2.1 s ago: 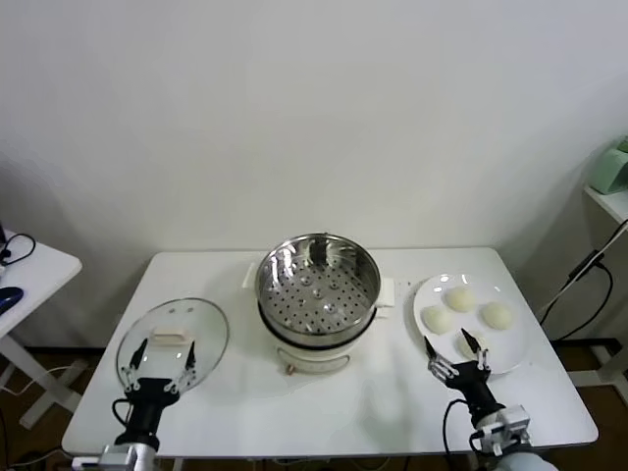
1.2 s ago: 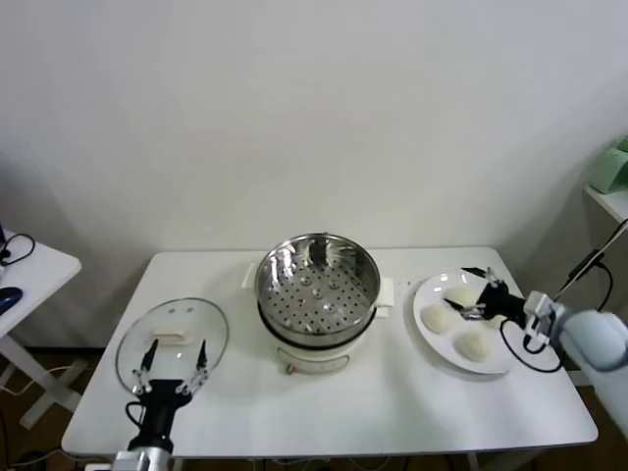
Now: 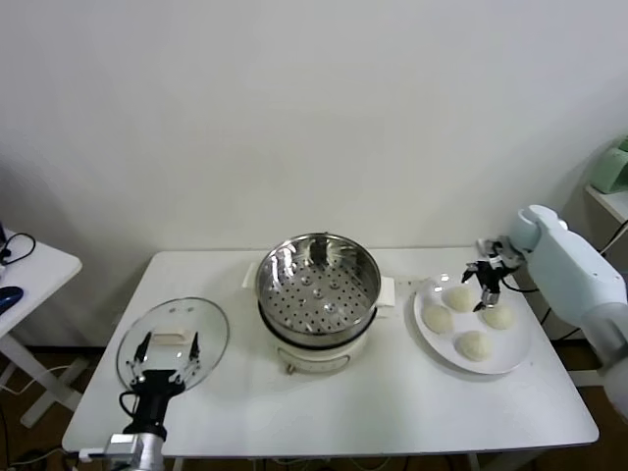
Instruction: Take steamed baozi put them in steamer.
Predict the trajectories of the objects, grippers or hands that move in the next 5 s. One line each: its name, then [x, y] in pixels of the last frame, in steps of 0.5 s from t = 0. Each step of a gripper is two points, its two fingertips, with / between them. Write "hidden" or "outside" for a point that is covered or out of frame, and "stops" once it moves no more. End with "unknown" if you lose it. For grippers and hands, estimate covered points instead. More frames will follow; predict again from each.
white baozi: [459, 298] [459, 298] [459, 298] [459, 298] [459, 298] [460, 289] [447, 240] [388, 216] [338, 245] [319, 266] [320, 269]
robot's left gripper: [148, 336]/[193, 335] [148, 337]/[193, 336] [148, 340]/[192, 338] [147, 342]/[191, 340] [146, 343]/[191, 341] [143, 345]/[189, 343] [144, 345]/[190, 344] [149, 349]/[195, 348] [145, 357]/[191, 355] stops
robot's right gripper: [461, 284]/[471, 313] [458, 285]/[468, 314] [455, 286]/[465, 315] [457, 287]/[465, 313] [457, 287]/[465, 312] [458, 278]/[466, 302] [435, 217]/[451, 241] [365, 213]/[392, 230] [315, 249]/[345, 255] [302, 268]/[331, 271] [307, 270]/[336, 274]

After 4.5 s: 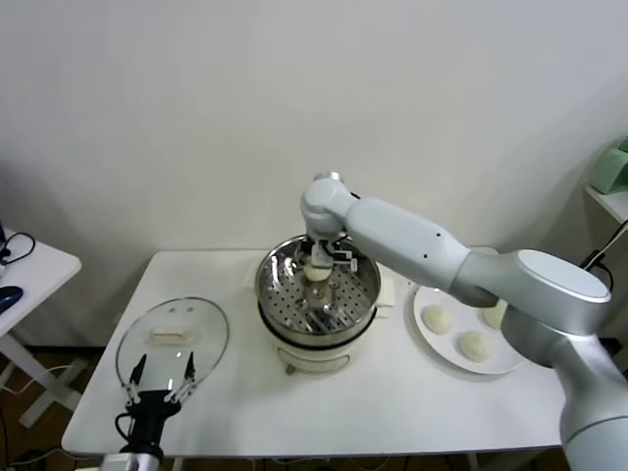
white baozi: [437, 318] [437, 318] [437, 318] [437, 318] [437, 318] [437, 318] [436, 318] [435, 316] [434, 315] [431, 297] [408, 253]
robot's right gripper: [302, 268]/[331, 272] [307, 271]/[336, 274] [305, 269]/[340, 273] [347, 244]/[381, 261] [430, 260]/[452, 291] [449, 292]/[462, 324] [438, 300]/[446, 330] [431, 305]/[438, 335] [431, 308]/[436, 333] [429, 292]/[434, 317] [405, 232]/[408, 258]

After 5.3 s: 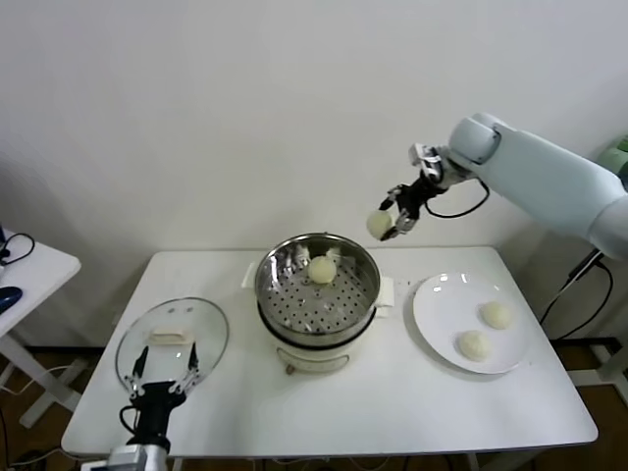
white baozi: [381, 225] [317, 248] [299, 276] [293, 290] stops
robot's left gripper: [145, 350]/[190, 345] [140, 356]/[186, 351] [140, 357]/[186, 351] [141, 358]/[187, 353] [142, 360]/[188, 355] [143, 359]/[188, 353] [153, 352]/[198, 349] [157, 355]/[202, 353] stops
robot's right gripper: [371, 216]/[375, 242] [309, 244]/[315, 270] [286, 278]/[293, 304] [287, 282]/[294, 307] [287, 280]/[296, 310] [291, 268]/[302, 299] [359, 252]/[377, 285] [444, 287]/[463, 322] [473, 316]/[491, 350] [471, 325]/[487, 359] [463, 331]/[478, 363]

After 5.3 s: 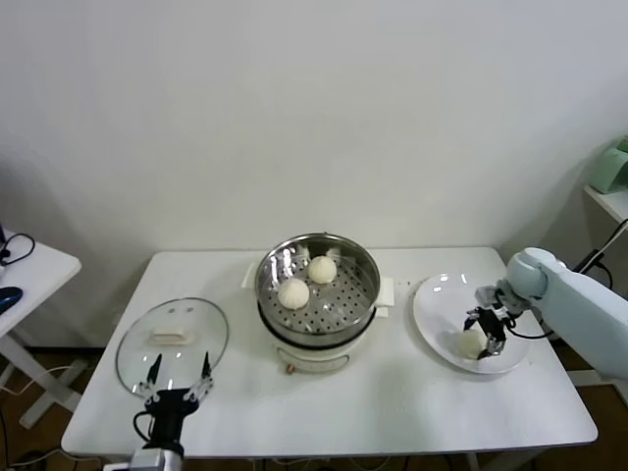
white baozi: [473, 343] [467, 313] [446, 281] [387, 244] [339, 282] [325, 308] [321, 317] stops
robot's left gripper: [158, 358]/[203, 356] [160, 356]/[204, 354] [164, 348]/[209, 347] [169, 345]/[214, 344] [171, 349]/[215, 349] [177, 352]/[221, 353] [178, 355]/[221, 356] [178, 355]/[221, 357] [178, 355]/[221, 356] [176, 352]/[219, 354] [180, 348]/[223, 350]
robot's right gripper: [463, 333]/[476, 361] [464, 327]/[477, 354] [435, 264]/[460, 288] [368, 247]/[404, 254] [321, 289]/[357, 286] [307, 316]/[342, 311] [303, 328]/[339, 323] [303, 331]/[340, 327] [301, 325]/[340, 320] [313, 300]/[353, 299] [381, 247]/[412, 272]

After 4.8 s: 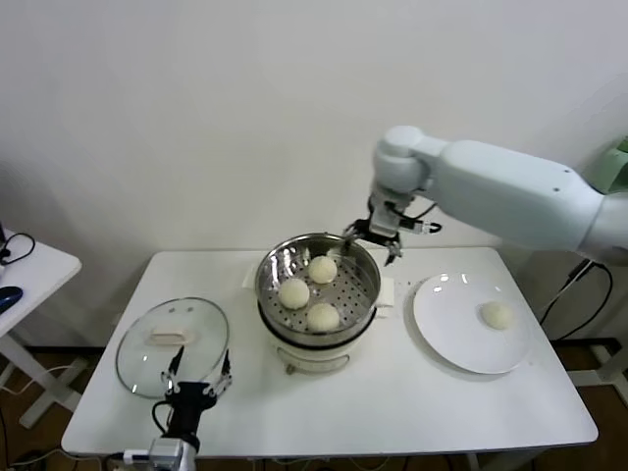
white baozi: [496, 315] [496, 315] [496, 315] [496, 315] [496, 315] [496, 315] [496, 314] [493, 303] [463, 266] [406, 250] [363, 259]
robot's right gripper: [343, 259]/[382, 272] [435, 255]/[456, 287] [481, 281]/[496, 312] [490, 296]/[501, 327] [493, 302]/[502, 332] [494, 302]/[503, 331] [493, 305]/[500, 331] [490, 297]/[496, 322] [464, 253]/[468, 277] [405, 220]/[405, 244] [365, 250]/[366, 274]

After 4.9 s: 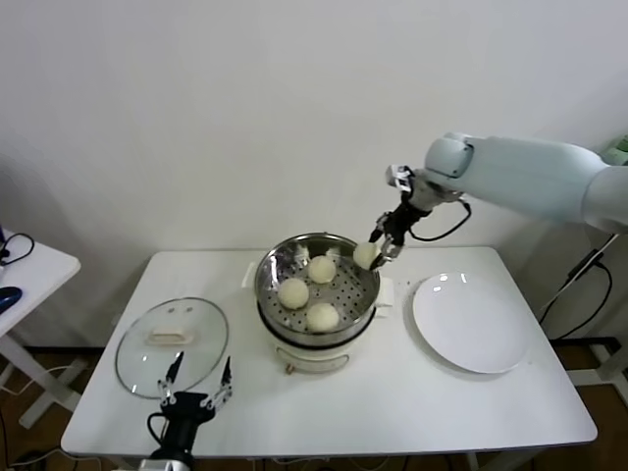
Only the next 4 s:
white baozi: [367, 255] [349, 275] [348, 281] [348, 285] stops
robot's left gripper: [181, 356]/[226, 359] [179, 355]/[224, 358] [179, 352]/[224, 354] [180, 347]/[225, 350] [179, 345]/[224, 348] [180, 344]/[225, 347] [178, 337]/[223, 340] [171, 331]/[216, 334] [171, 330]/[217, 334]
robot's right gripper: [371, 246]/[373, 269] [347, 268]/[349, 291] [349, 273]/[352, 296] [350, 276]/[352, 299] [346, 275]/[349, 303] [343, 262]/[346, 291] [355, 229]/[354, 261] [387, 211]/[375, 243] [402, 224]/[378, 253]

